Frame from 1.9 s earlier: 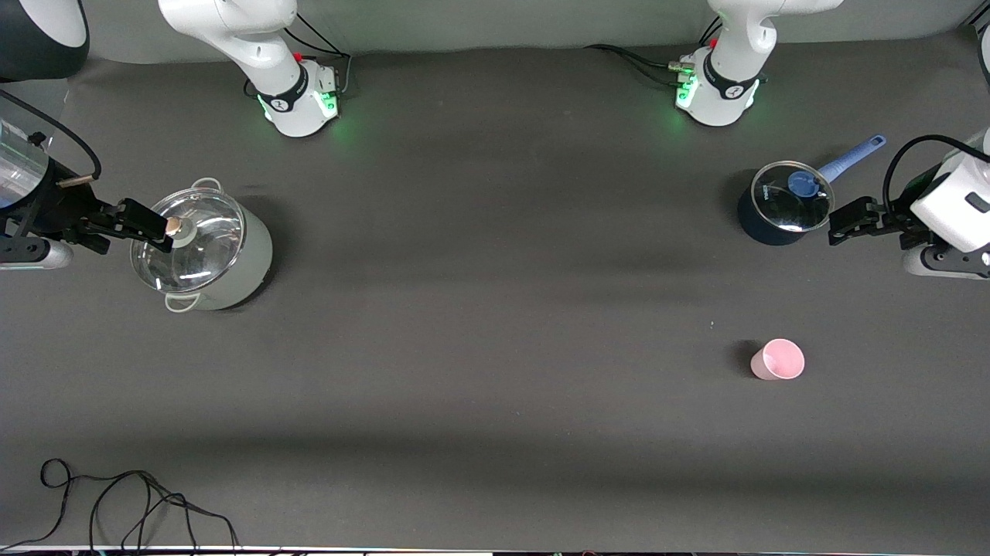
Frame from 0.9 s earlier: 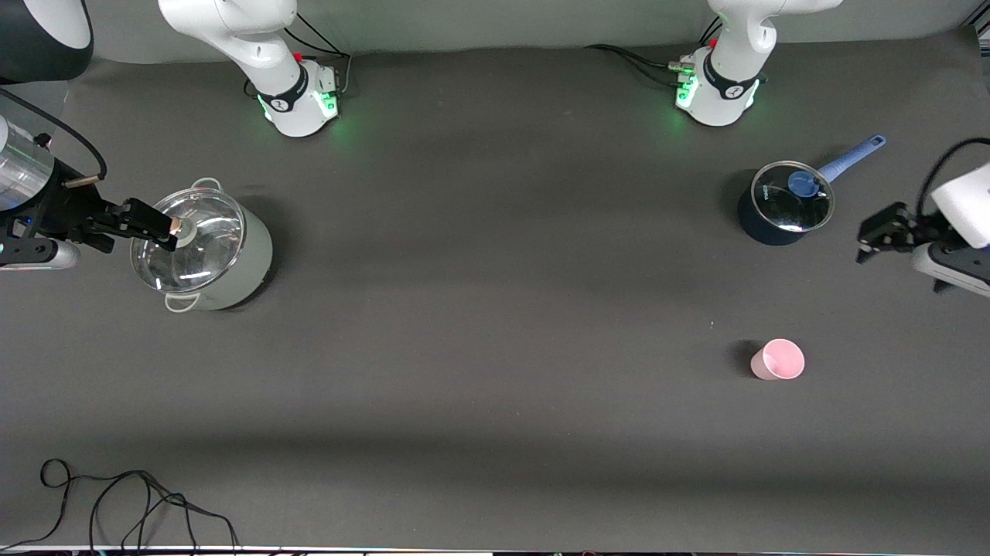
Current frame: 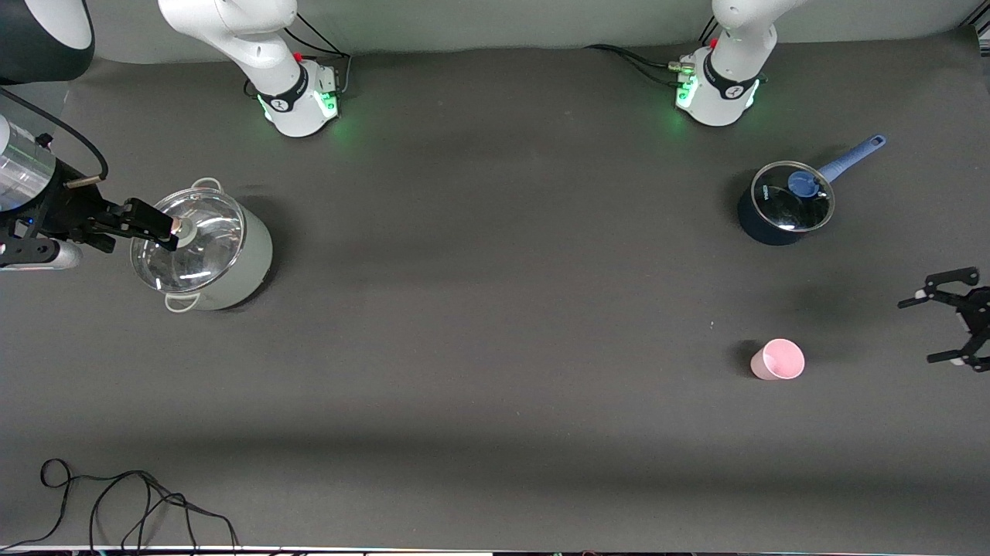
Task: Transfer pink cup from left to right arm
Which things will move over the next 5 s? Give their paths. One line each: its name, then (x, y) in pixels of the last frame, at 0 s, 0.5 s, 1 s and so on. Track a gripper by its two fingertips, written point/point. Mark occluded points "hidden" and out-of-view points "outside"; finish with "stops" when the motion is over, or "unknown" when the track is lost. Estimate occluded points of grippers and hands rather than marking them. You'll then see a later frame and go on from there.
pink cup: (778, 360) (778, 360) (778, 360) (778, 360) (778, 360) (777, 360) (775, 372) (708, 368) (598, 337) (517, 265) (497, 250)
robot's left gripper: (900, 308)/(928, 358) (846, 322)/(864, 368) (801, 329)/(818, 371) (780, 331)/(799, 371) (762, 342)/(783, 381) (752, 348)/(772, 386) (753, 359)/(767, 387) (699, 391)/(719, 422) (568, 332)/(589, 363) (495, 257)/(514, 290) (477, 247)/(497, 281)
robot's right gripper: (115, 247)/(173, 245) (117, 247)/(175, 245) (121, 246)/(179, 244) (121, 246)/(179, 244) (121, 246)/(179, 244) (121, 246)/(179, 244) (121, 246)/(179, 244) (121, 246)/(179, 244) (128, 240)/(181, 249) (213, 219)/(248, 248) (347, 196)/(373, 240)

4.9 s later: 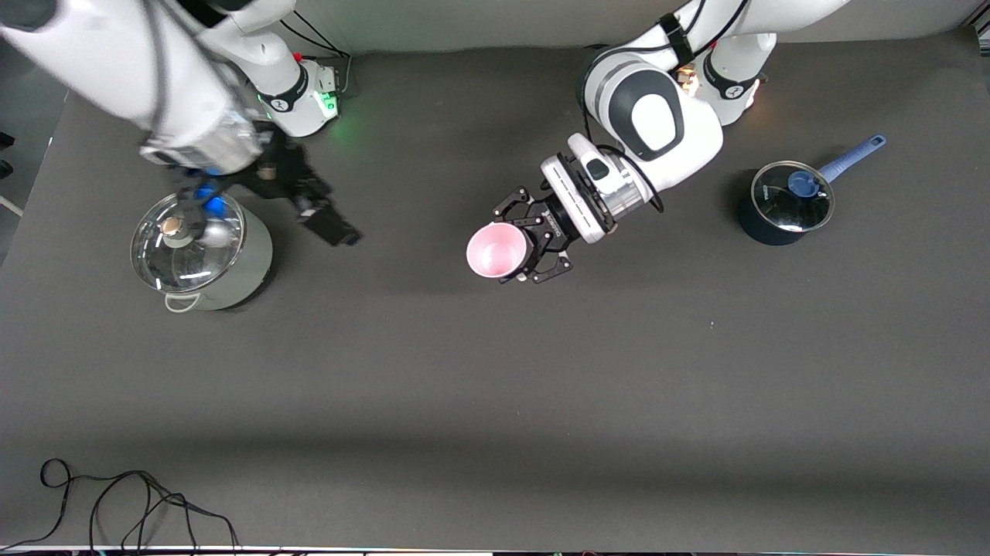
pink cup: (498, 250) (495, 249) (495, 250) (495, 250) (495, 250) (467, 254) (404, 264) (324, 294) (245, 324) (238, 351) (272, 360)
robot's left gripper: (479, 248)/(499, 281) (474, 246)/(495, 280) (475, 248)/(496, 282) (474, 247)/(495, 281) (475, 249)/(496, 283) (477, 243)/(508, 292) (496, 270)/(527, 316) (561, 326)/(593, 369) (564, 312)/(582, 357) (664, 270)/(683, 305) (751, 251)/(796, 275)
robot's right gripper: (330, 196)/(356, 240) (413, 201)/(435, 249) (466, 202)/(487, 250) (481, 219)/(496, 251) (489, 234)/(491, 238) (477, 235)/(478, 237) (395, 252)/(396, 254) (230, 269)/(233, 270) (179, 307)/(181, 307) (227, 358)/(229, 358) (259, 358)/(261, 358)

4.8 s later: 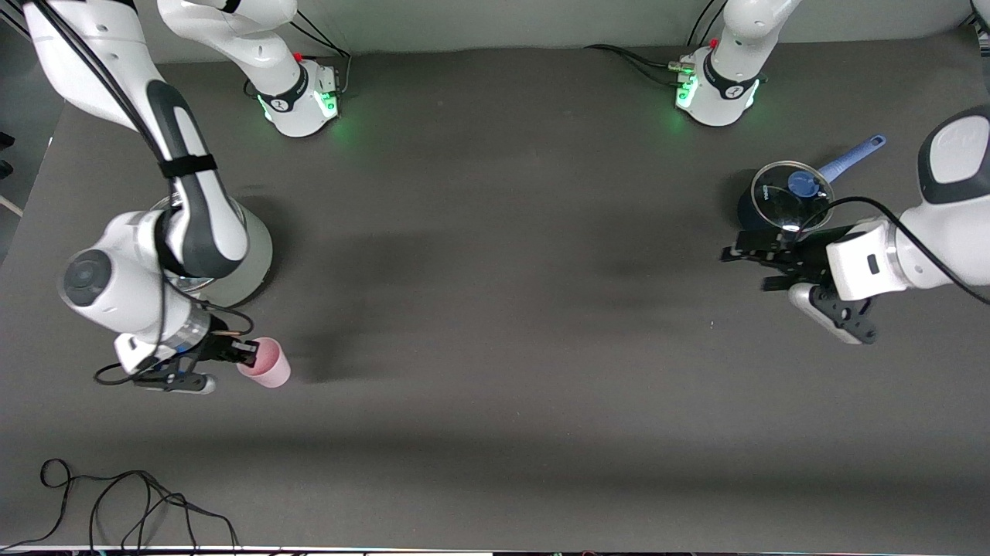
robot's left gripper: (720, 256)/(757, 284) (789, 251)/(843, 265) (845, 260)/(905, 260) (853, 264)/(916, 262) (837, 262)/(899, 255) (833, 249)/(897, 245) (834, 247)/(898, 246) (834, 246)/(898, 246) (835, 242)/(899, 242) stops
robot's right gripper: (247, 362)/(250, 363) (267, 355)/(269, 355) (263, 355)/(278, 356) (201, 340)/(244, 343) (112, 269)/(166, 270) (58, 209)/(119, 211) (99, 251)/(156, 252) (103, 251)/(160, 251) (97, 251)/(154, 252) (87, 251)/(144, 252) (88, 252)/(145, 253)

